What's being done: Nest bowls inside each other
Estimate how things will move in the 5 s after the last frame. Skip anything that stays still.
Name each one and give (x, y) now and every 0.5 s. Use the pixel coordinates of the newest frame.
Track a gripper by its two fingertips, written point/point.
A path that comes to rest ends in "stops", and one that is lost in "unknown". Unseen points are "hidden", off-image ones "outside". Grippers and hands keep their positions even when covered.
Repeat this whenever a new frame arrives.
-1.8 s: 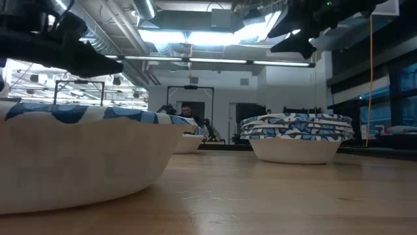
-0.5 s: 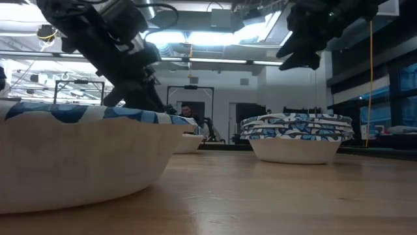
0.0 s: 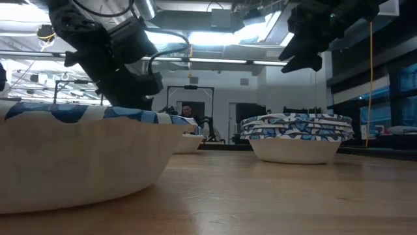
blue-patterned paper bowl: (171, 140) (171, 140) (188, 120) (219, 94) (254, 67) (281, 93) (281, 106) (283, 108) (285, 112) (289, 129) (289, 129)
stack of paper bowls: (296, 138) (296, 138) (296, 138) (296, 138) (296, 138) (296, 138) (287, 138) stops
robot's left gripper: (157, 133)/(152, 142) (155, 138)/(154, 141) (174, 119)/(173, 120) (203, 78)/(203, 78) (237, 61)/(237, 61) (263, 88)/(263, 88) (260, 96)/(260, 97) (263, 93)/(262, 93) (271, 81)/(273, 82) (268, 84)/(269, 83) (223, 49)/(223, 43)
robot's right gripper: (280, 62)/(282, 73) (280, 62)/(282, 73) (278, 47)/(279, 59) (302, 19)/(303, 32) (303, 26)/(307, 37) (304, 28)/(308, 40) (305, 31)/(309, 42) (307, 35)/(311, 46) (309, 38)/(313, 49) (310, 40)/(314, 51) (313, 42)/(317, 52)

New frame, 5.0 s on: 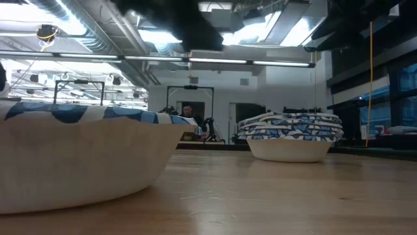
blue-patterned paper bowl: hidden hidden hidden hidden hidden hidden hidden hidden hidden (135, 110) (214, 73)
robot's left gripper: (223, 49)/(223, 43) (159, 52)/(156, 42) (123, 80)/(121, 71) (125, 69)/(124, 65) (104, 94)/(103, 92) (73, 121)/(71, 124) (72, 125)/(70, 129) (59, 137)/(56, 143) (64, 140)/(64, 141) (135, 96)/(135, 96) (212, 53)/(212, 53)

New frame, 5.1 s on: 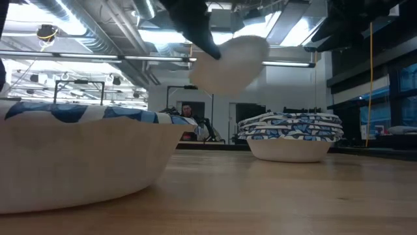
blue-patterned paper bowl: (289, 129) (289, 129) (259, 128) (250, 127) (246, 127) stops
blue-patterned paper bowl: (229, 66) (272, 82) (256, 103) (250, 112) (246, 119) (242, 124) stops
blue-patterned paper bowl: (65, 155) (65, 155) (65, 155) (65, 155) (65, 155) (65, 155) (65, 155) (64, 155) (69, 155) (88, 140) (184, 77)
stack of paper bowls: (290, 138) (290, 138) (260, 137) (250, 137) (246, 137) stops
robot's left gripper: (217, 59)/(217, 59) (255, 76)/(255, 76) (239, 103)/(239, 103) (226, 108)/(226, 108) (231, 103)/(232, 102) (202, 25)/(197, 11) (133, 76)/(119, 67) (103, 129)/(90, 121) (96, 162)/(83, 158) (106, 153)/(105, 153) (197, 84)/(197, 83)

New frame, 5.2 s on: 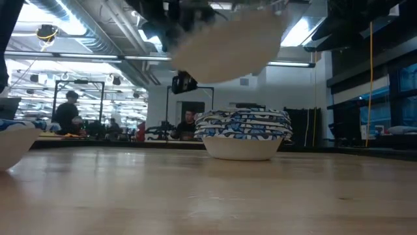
blue-patterned paper bowl: (229, 47) (237, 78) (241, 110) (247, 112) (248, 113) (247, 117) (246, 120) stops
robot's left gripper: (212, 82)/(212, 82) (216, 93)/(216, 93) (216, 122)/(216, 122) (221, 120)/(224, 115) (221, 118)/(227, 108) (189, 101)/(195, 96) (139, 72)/(141, 66) (132, 53)/(131, 43) (67, 81)/(52, 72) (39, 117)/(17, 110) (23, 146)/outside

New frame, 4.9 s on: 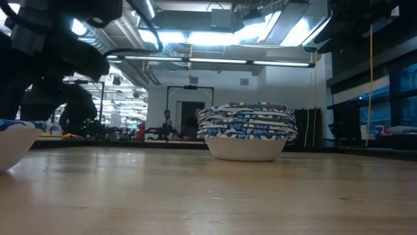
blue-patterned paper bowl: (5, 144) (21, 147) (187, 38) (223, 61) (243, 88) (239, 109) (238, 110) (237, 112) (238, 115) stops
robot's left gripper: (25, 142)/(0, 139) (24, 137)/(23, 136) (164, 86)/(164, 86) (205, 80)/(205, 80) (212, 110)/(212, 110) (205, 119)/(205, 119) (203, 118)/(206, 115) (204, 107)/(209, 99) (188, 43)/(191, 38) (159, 8)/(160, 1) (140, 44)/(141, 38)
robot's right gripper: (316, 45)/(319, 55) (316, 46)/(319, 55) (316, 45)/(319, 55) (316, 46)/(319, 55) (317, 46)/(320, 56) (317, 46)/(320, 56) (317, 46)/(320, 56) (317, 46)/(320, 56) (325, 35)/(327, 46) (338, 23)/(340, 34) (323, 51)/(325, 59)

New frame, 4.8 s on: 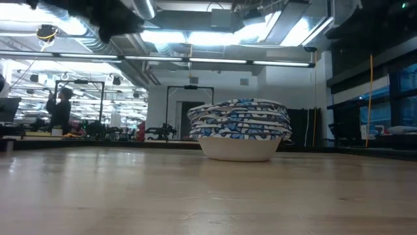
robot's left gripper: (144, 30)/(145, 24) (131, 66)/(132, 61) (123, 81)/(124, 77) (121, 86)/(123, 81) stops
robot's right gripper: (328, 41)/(331, 50) (322, 61)/(323, 71) (323, 69)/(324, 78) (324, 74)/(325, 83) (324, 76)/(326, 84) (319, 80)/(321, 89) stops

